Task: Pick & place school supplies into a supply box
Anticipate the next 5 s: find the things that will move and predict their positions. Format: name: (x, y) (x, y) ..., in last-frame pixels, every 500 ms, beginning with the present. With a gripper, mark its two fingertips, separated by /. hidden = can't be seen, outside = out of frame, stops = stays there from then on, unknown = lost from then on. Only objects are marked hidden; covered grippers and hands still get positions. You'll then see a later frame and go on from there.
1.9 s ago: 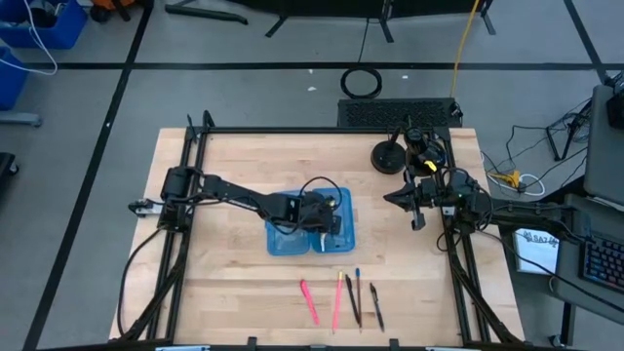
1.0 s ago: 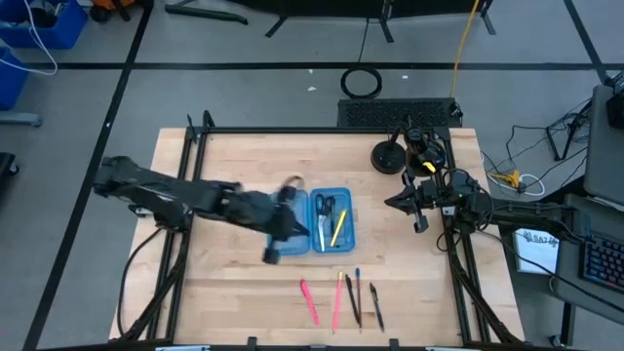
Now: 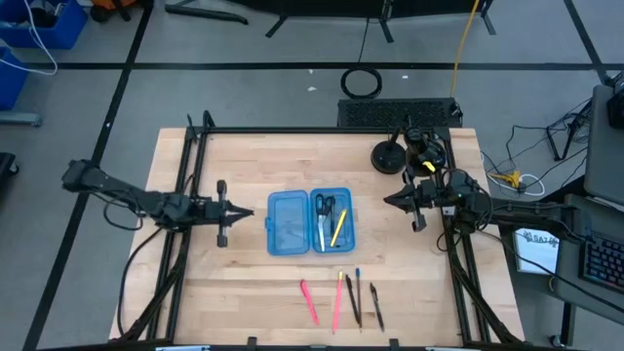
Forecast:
dark grey pen: (376, 306) (376, 306) (376, 306) (376, 306) hidden hidden hidden hidden hidden hidden (334, 230)
robot's right gripper: (384, 198)/(384, 198) (380, 175)/(380, 175) (373, 231)/(373, 231) (372, 286)/(372, 286) (368, 307)/(369, 306) (372, 305)/(382, 301) (375, 309)/(385, 305) (381, 312)/(390, 307) (383, 309)/(384, 308) (376, 288)/(377, 287) (356, 258)/(357, 257)

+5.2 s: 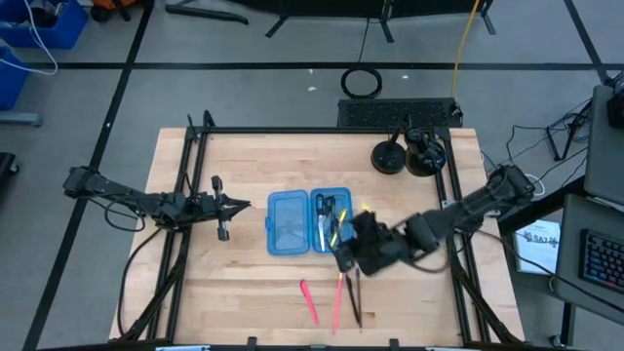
dark grey pen: (334, 230) (334, 225) (334, 219) (334, 214) hidden (338, 217) stops
robot's left gripper: (250, 202)/(251, 204) (250, 202)/(251, 204) (250, 202)/(251, 204) (250, 202)/(251, 204) (250, 202)/(251, 204) (250, 202)/(251, 204) (250, 202)/(251, 204) (249, 196)/(250, 198) (250, 197)/(250, 199) (262, 206)/(262, 208) (302, 248)/(303, 250)
robot's right gripper: (340, 244)/(341, 244) (331, 216)/(332, 215) (332, 211)/(333, 210) (336, 215)/(337, 215) (335, 221)/(336, 220) (334, 222)/(339, 221) (343, 193)/(344, 187) (373, 184)/(373, 184) (391, 206)/(391, 206) (386, 209)/(386, 209) (390, 229)/(390, 229)

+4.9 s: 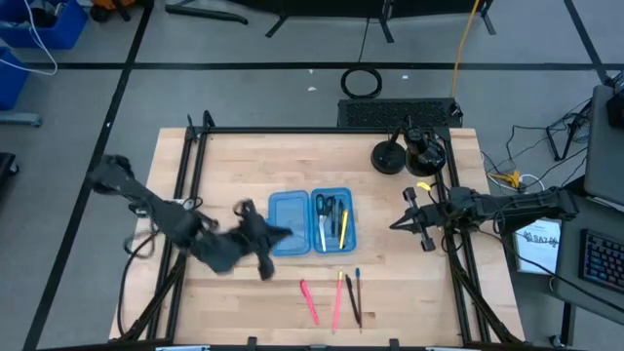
pink pen: (309, 301) (309, 301) (309, 301) hidden hidden hidden (312, 306) hidden (427, 329) (420, 332) (419, 332)
robot's left gripper: (293, 231)/(294, 233) (323, 308)/(324, 309) (315, 312)/(315, 312) (314, 304)/(320, 305) (303, 309)/(318, 313) (303, 302)/(313, 305) (303, 305)/(305, 306) (314, 298)/(314, 298) (318, 295)/(318, 295) (322, 287)/(322, 287) (315, 270)/(315, 270)
robot's right gripper: (390, 227)/(390, 227) (391, 230)/(391, 230) (391, 230)/(391, 230) (391, 230)/(391, 230) (391, 230)/(391, 230) (391, 230)/(391, 230) (390, 231)/(390, 231) (390, 231)/(390, 231) (390, 231)/(390, 231) (398, 243)/(398, 243) (403, 239)/(403, 239)

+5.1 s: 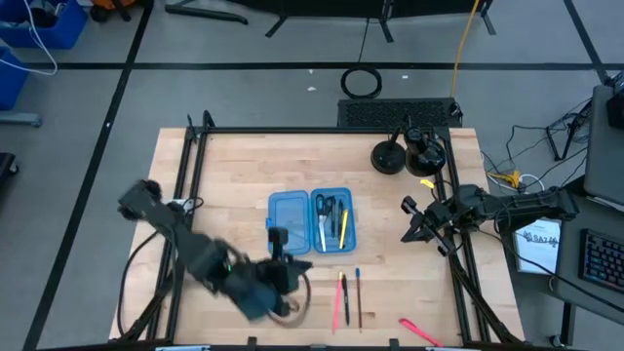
robot's left gripper: (314, 263)/(315, 263) (299, 239)/(299, 239) (275, 226)/(275, 227) stops
robot's right gripper: (403, 239)/(403, 239) (396, 233)/(396, 233) (385, 224)/(385, 224) (391, 269)/(391, 269) (421, 328)/(421, 328) (418, 345)/(418, 345) (423, 341)/(427, 336) (421, 341)/(425, 333) (422, 328)/(427, 322) (421, 317)/(422, 315) (408, 308)/(408, 306)

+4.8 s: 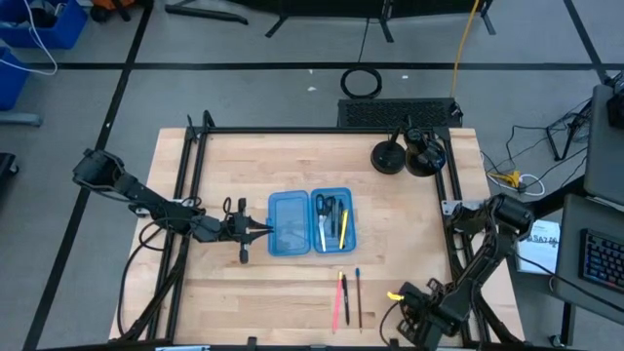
pink pen: hidden (408, 305) (358, 276) (345, 240) (343, 220) (346, 215) (343, 215) stops
robot's left gripper: (273, 228)/(273, 231) (273, 228)/(273, 231) (273, 228)/(273, 231) (273, 229)/(273, 231) (273, 229)/(273, 232) (273, 229)/(273, 231) (272, 233)/(272, 235) (272, 236)/(272, 239) (272, 236)/(272, 239) (272, 236)/(272, 239) (271, 244)/(271, 246)
robot's right gripper: (411, 309)/(412, 308) (404, 306)/(405, 305) (358, 279)/(358, 278) (335, 239)/(335, 239) (358, 212)/(359, 212) (346, 215)/(347, 215) (335, 214)/(336, 214) (335, 214)/(337, 214) (337, 216)/(340, 216) (332, 209)/(338, 206) (355, 220)/(355, 218)

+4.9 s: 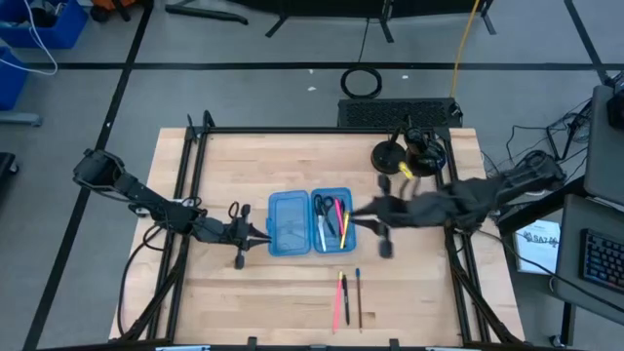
robot's left gripper: (272, 240)/(272, 242) (272, 246)/(271, 249) (279, 238)/(279, 239) (313, 265)/(313, 266) (348, 266)/(348, 268) (348, 266)/(346, 267) (351, 265)/(341, 268) (340, 268)/(330, 265) (345, 279)/(335, 275) stops
robot's right gripper: (347, 216)/(347, 211) (368, 234)/(368, 234) (381, 227)/(381, 226) (384, 229)/(384, 229) (385, 237)/(385, 237) stops

